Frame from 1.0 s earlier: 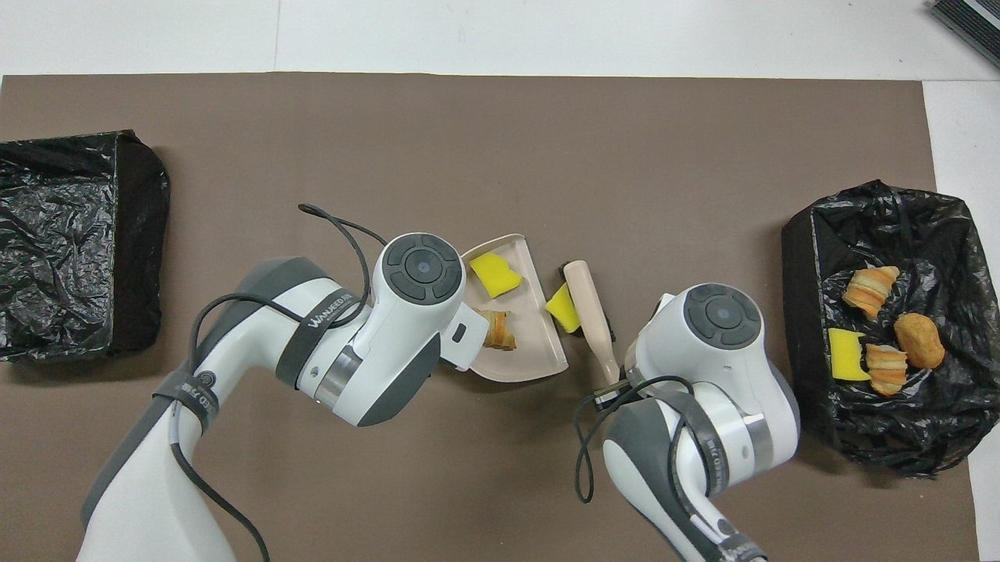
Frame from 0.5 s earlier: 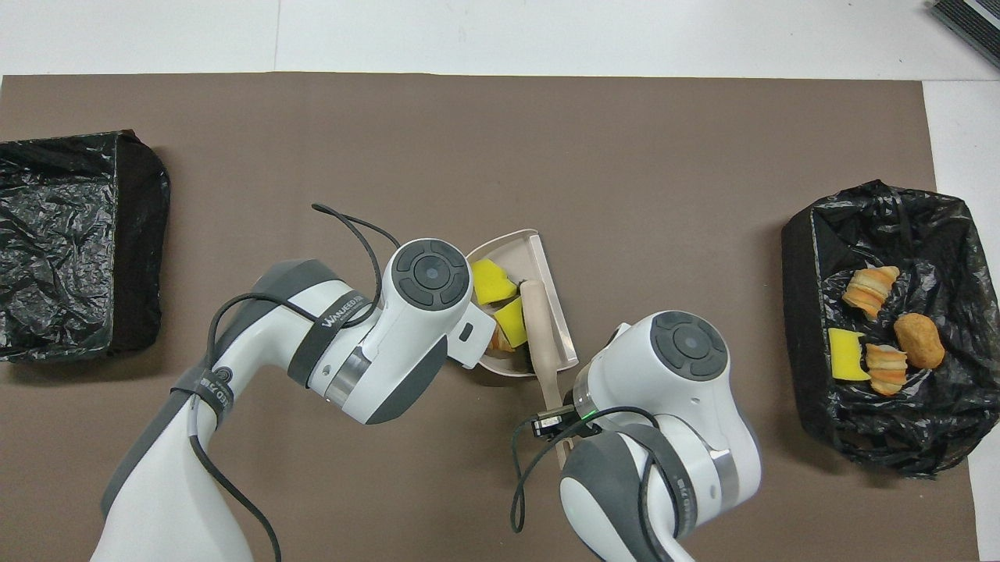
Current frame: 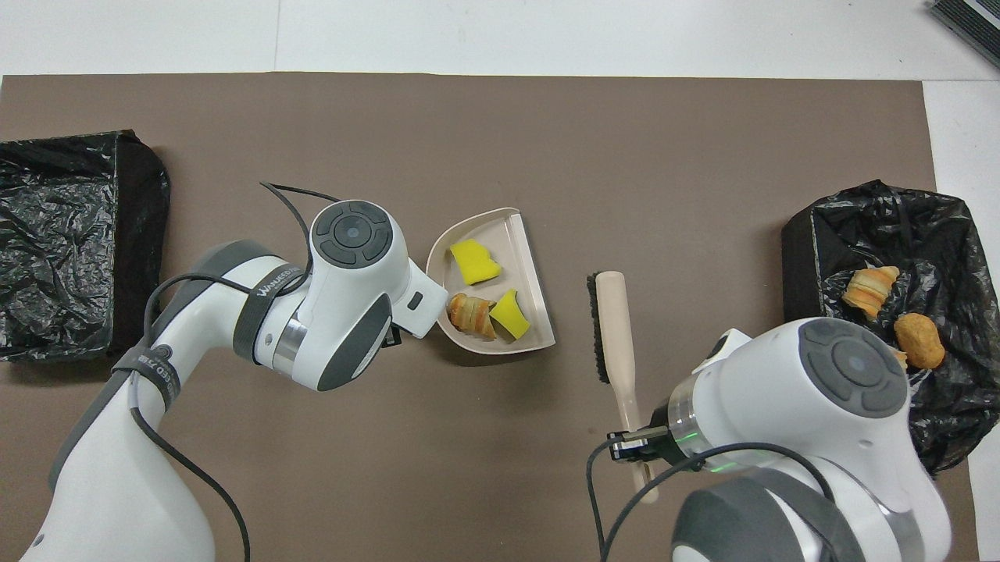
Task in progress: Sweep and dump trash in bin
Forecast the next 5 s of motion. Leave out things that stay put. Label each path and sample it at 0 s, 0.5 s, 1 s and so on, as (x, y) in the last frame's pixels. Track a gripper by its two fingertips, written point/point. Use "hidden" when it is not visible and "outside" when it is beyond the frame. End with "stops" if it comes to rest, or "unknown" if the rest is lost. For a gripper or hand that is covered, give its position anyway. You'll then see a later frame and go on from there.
beige dustpan: (477, 286) (463, 277) (404, 259) (300, 232) (182, 225) (65, 226) (12, 224) (6, 219) (1, 186) (20, 213) (101, 223)
beige hand brush: (622, 375) (637, 420) (619, 437) (563, 445) (509, 450) (492, 454) stops
yellow sponge piece: (473, 261) (464, 252) (409, 233) (308, 204) (194, 197) (76, 197) (16, 193) (7, 192) (69, 189) hidden hidden
yellow sponge piece: (509, 314) (497, 308) (442, 291) (340, 268) (225, 262) (107, 265) (40, 261) (23, 253) (95, 248) hidden hidden
small striped croissant: (470, 315) (460, 308) (404, 293) (300, 270) (186, 265) (65, 265) (6, 264) hidden (62, 244) hidden hidden
robot's left gripper: (388, 317)/(384, 299) (374, 307)/(371, 288) (316, 291)/(313, 272) (195, 266)/(194, 245) (51, 260)/(51, 238) outside outside outside outside outside outside
robot's right gripper: (643, 450)/(625, 452) (668, 495)/(649, 498) (649, 511)/(630, 514) (582, 514)/(564, 516) (522, 513)/(504, 515) (507, 514)/(490, 515) (510, 503)/(490, 505) (549, 445)/(489, 450) (670, 316)/(603, 317) (824, 284)/(742, 283) (954, 301)/(853, 292)

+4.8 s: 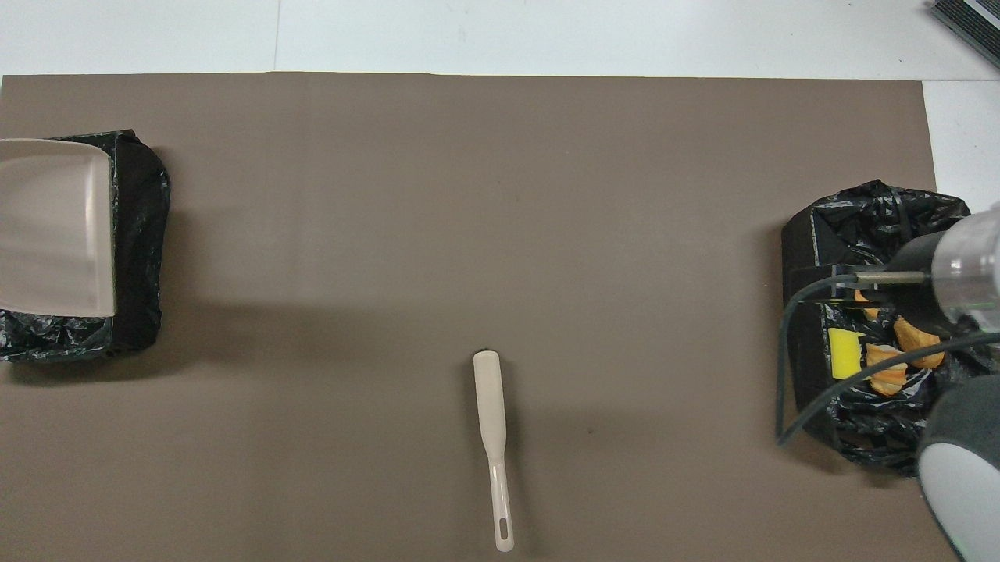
beige dustpan: (31, 228) (194, 217) (335, 221) (421, 197) (455, 205) stops
robot's left gripper: outside (67, 264)/(57, 242) (268, 298)/(251, 284) (400, 279)/(381, 274) (468, 275)/(450, 276) (481, 271)/(446, 276) (433, 239)/(371, 250) (323, 223)/(254, 227) (177, 229)/(100, 223) (125, 267)/(40, 251) (112, 269)/(25, 255)
robot's right gripper: (897, 295)/(804, 289) outside/(932, 317) outside/(966, 332) outside/(950, 329) stops

